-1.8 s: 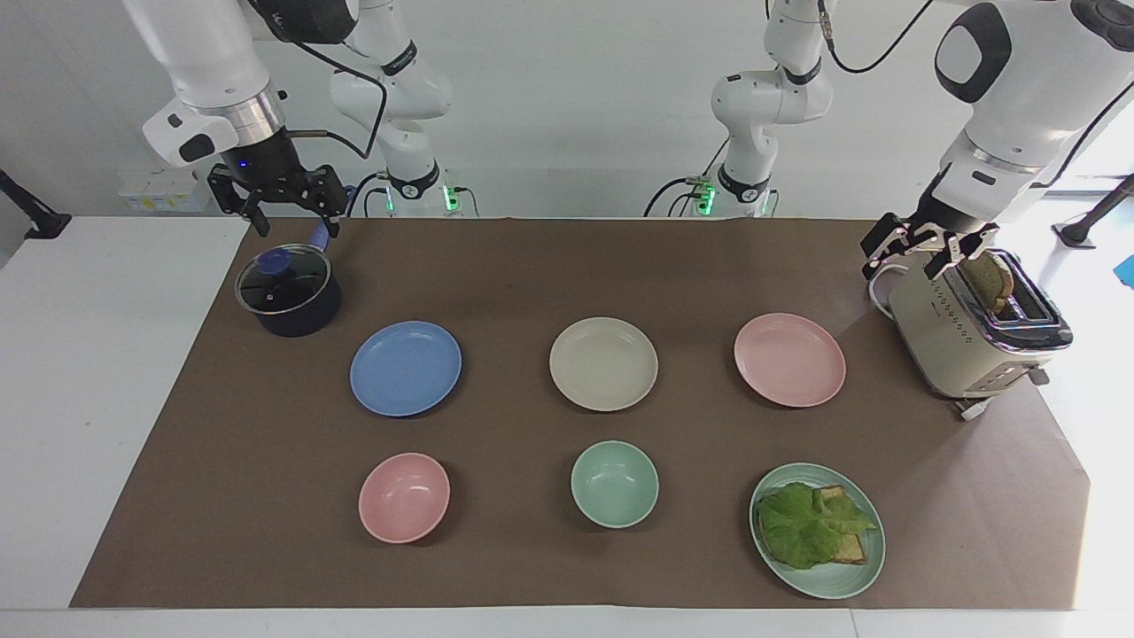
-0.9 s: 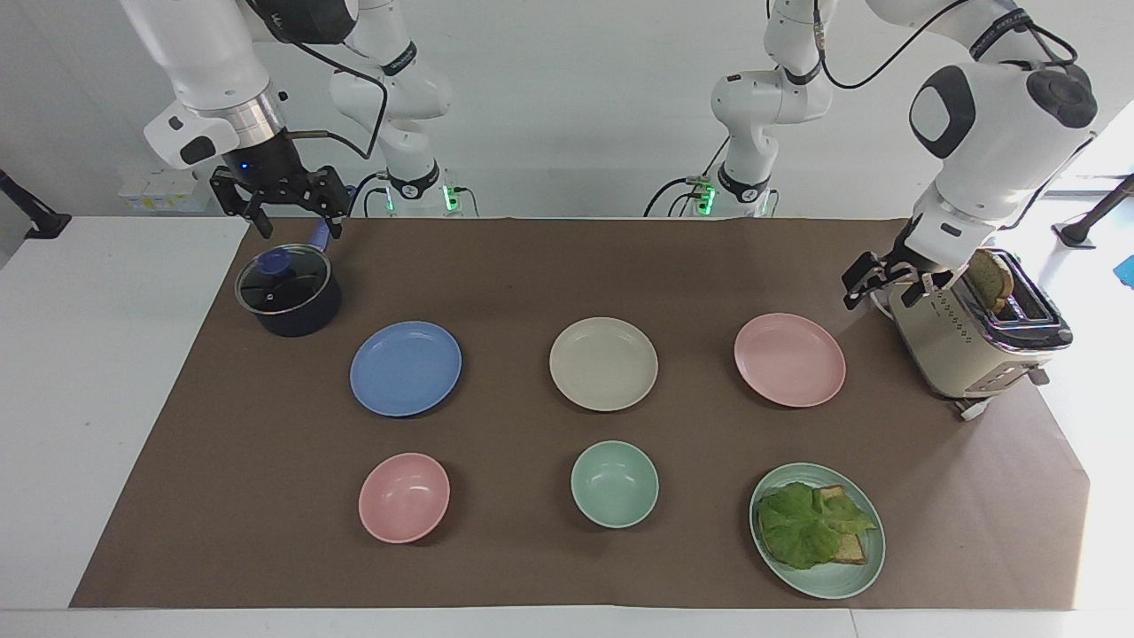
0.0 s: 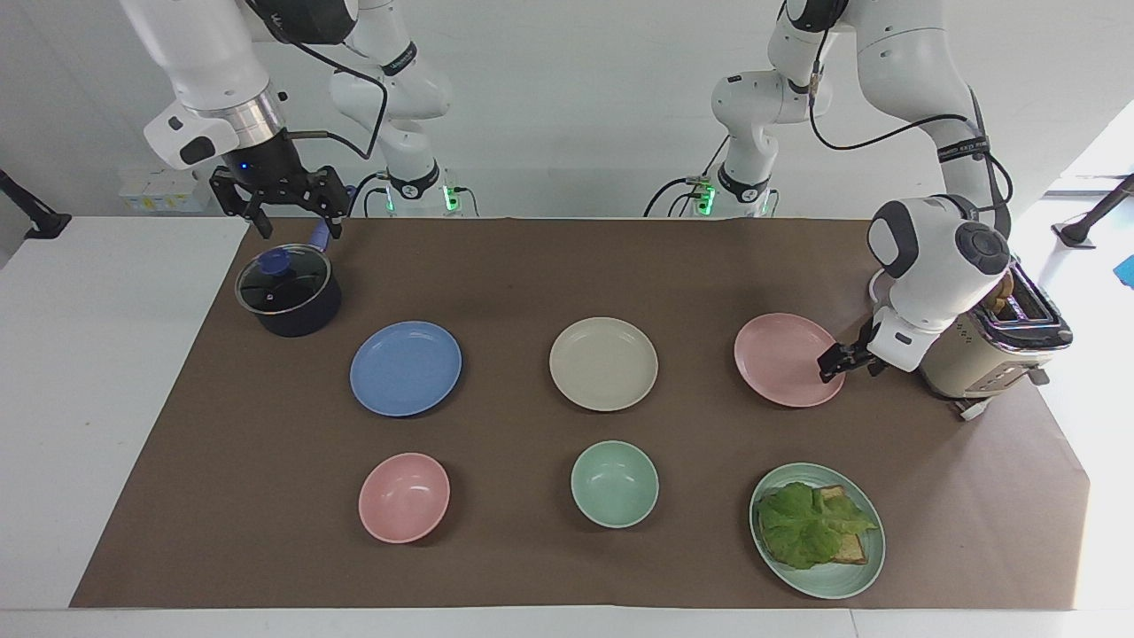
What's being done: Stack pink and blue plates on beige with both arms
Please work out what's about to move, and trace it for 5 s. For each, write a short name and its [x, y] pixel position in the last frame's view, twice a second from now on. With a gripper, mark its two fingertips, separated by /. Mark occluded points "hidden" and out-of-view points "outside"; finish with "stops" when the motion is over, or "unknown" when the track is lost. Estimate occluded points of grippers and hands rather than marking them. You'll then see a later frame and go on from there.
pink plate: [788, 360] [788, 360] [788, 361] [784, 363] [760, 351] [665, 341] [609, 349] [602, 359] stops
robot's left gripper: [828, 377]/[873, 371] [818, 371]/[859, 363] [826, 369]/[841, 367] [830, 359]/[837, 358] [816, 340]/[819, 340] [712, 327]/[715, 326] [650, 340]/[653, 340] [642, 347]/[679, 344] [765, 364]/[812, 355] [855, 326]/[916, 322] [864, 288]/[928, 285]
robot's right gripper: [270, 233]/[335, 233] [270, 233]/[335, 233] [270, 233]/[335, 233] [270, 233]/[335, 233] [270, 233]/[335, 234] [270, 233]/[334, 234] [269, 234]/[334, 234] [268, 234]/[332, 234] [268, 234]/[332, 234] [265, 252]/[330, 253] [273, 330]/[331, 331]

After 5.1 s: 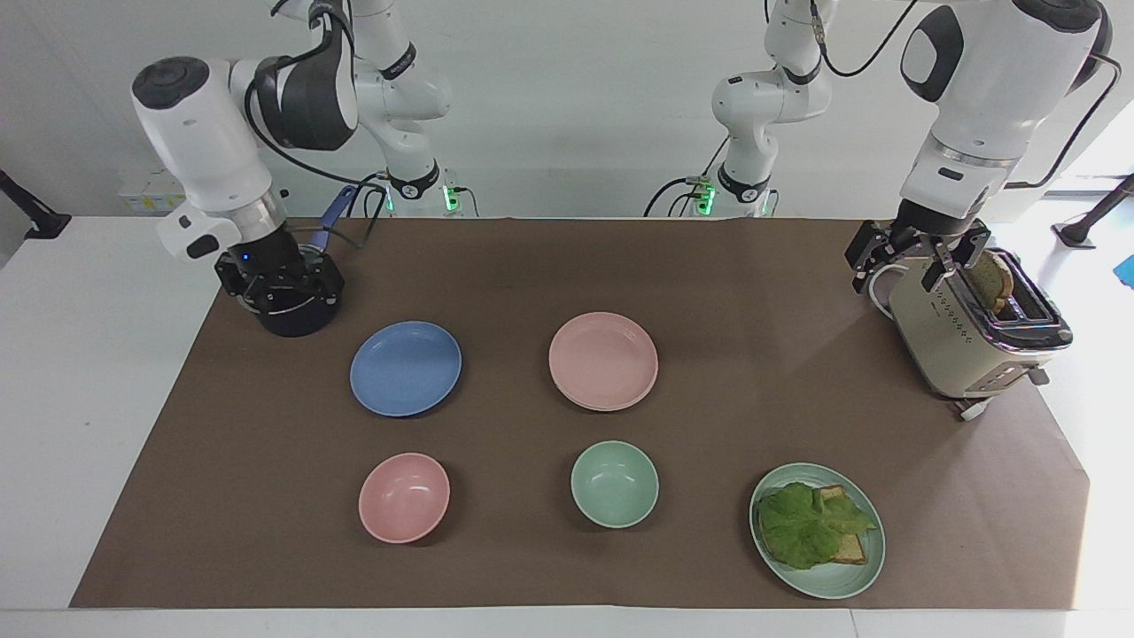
blue plate: [406, 369] [406, 369] [406, 369] [410, 373] [424, 367] [440, 359] [512, 357] [584, 360] [598, 363] stops
robot's left gripper: [865, 288]/[930, 285] [877, 289]/[940, 285] [877, 289]/[940, 284] [875, 288]/[939, 284] [833, 285]/[898, 285] [833, 283]/[897, 283] [861, 281]/[924, 278] [881, 281]/[943, 276] stops
robot's right gripper: [275, 340]/[333, 342] [307, 390]/[359, 387] [340, 391]/[376, 385] [358, 384]/[361, 383] [372, 380]/[374, 380] [392, 362]/[394, 361] [467, 360]/[469, 360] [528, 359]/[530, 359] [538, 365]/[540, 365] [552, 357]/[554, 356] [538, 358]/[560, 356]

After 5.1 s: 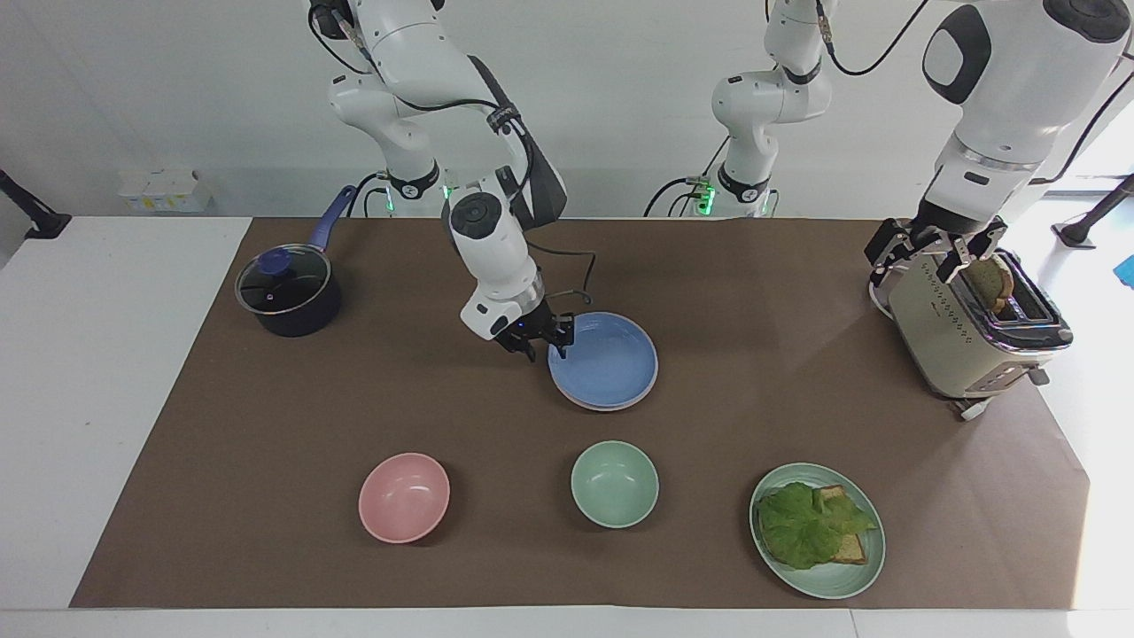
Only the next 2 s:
robot's right gripper: [535, 359]/[561, 355] [505, 360]/[554, 355] [380, 322]/[435, 326] [276, 257]/[336, 266] [265, 245]/[329, 251]

